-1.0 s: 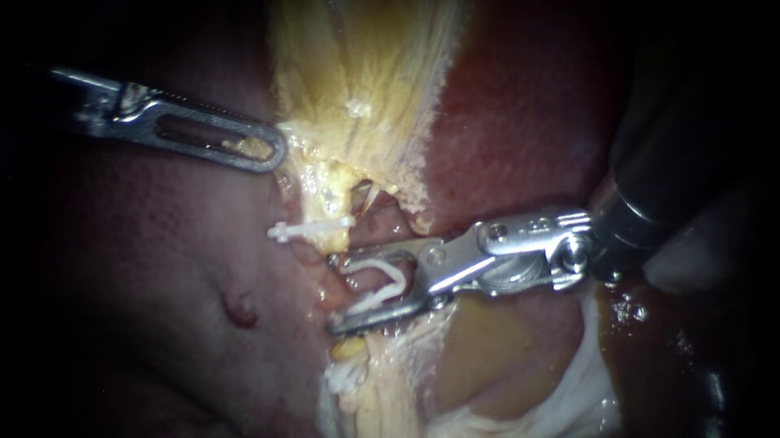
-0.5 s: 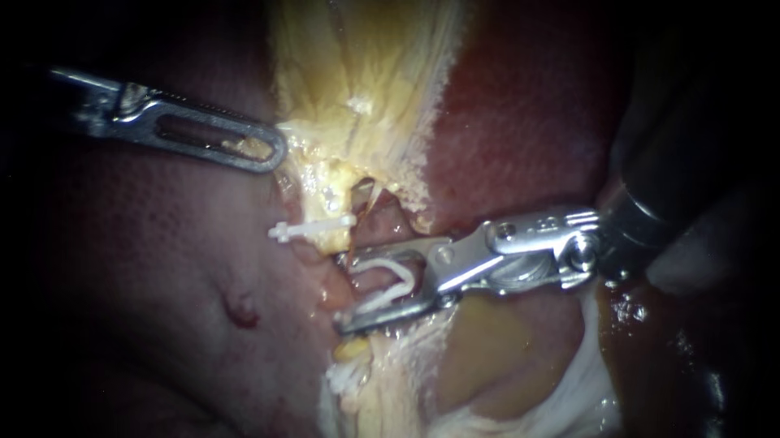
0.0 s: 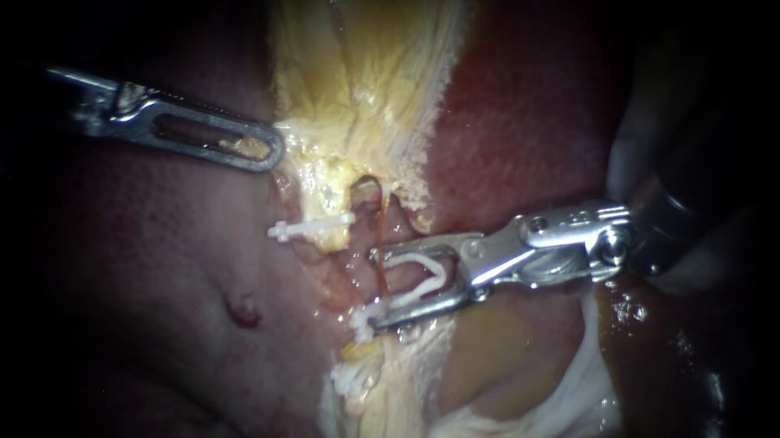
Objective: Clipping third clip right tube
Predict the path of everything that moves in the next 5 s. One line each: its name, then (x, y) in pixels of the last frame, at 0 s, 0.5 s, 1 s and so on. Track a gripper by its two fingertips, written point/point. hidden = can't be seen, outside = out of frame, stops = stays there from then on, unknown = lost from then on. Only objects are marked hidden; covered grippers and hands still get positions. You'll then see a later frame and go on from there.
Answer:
white surgical clip: (412, 280) (414, 264) (403, 260) (401, 260) (397, 257) (398, 255) (402, 255) (405, 257) (405, 257) (400, 251) (402, 245)
thin reddish tissue tube: (381, 247) (390, 246) (391, 246) (392, 246) (392, 245) (394, 244) (397, 242) (398, 241) (399, 241) (405, 241) (411, 240)
right gripper: (370, 254)/(370, 324) (375, 238)/(374, 307) (365, 233)/(367, 300) (361, 234)/(367, 296) (356, 232)/(364, 294) (353, 229)/(363, 292) (351, 230)/(367, 293) (348, 232)/(368, 296) (347, 232)/(368, 298) (347, 242)/(358, 276) (351, 245)/(357, 260)

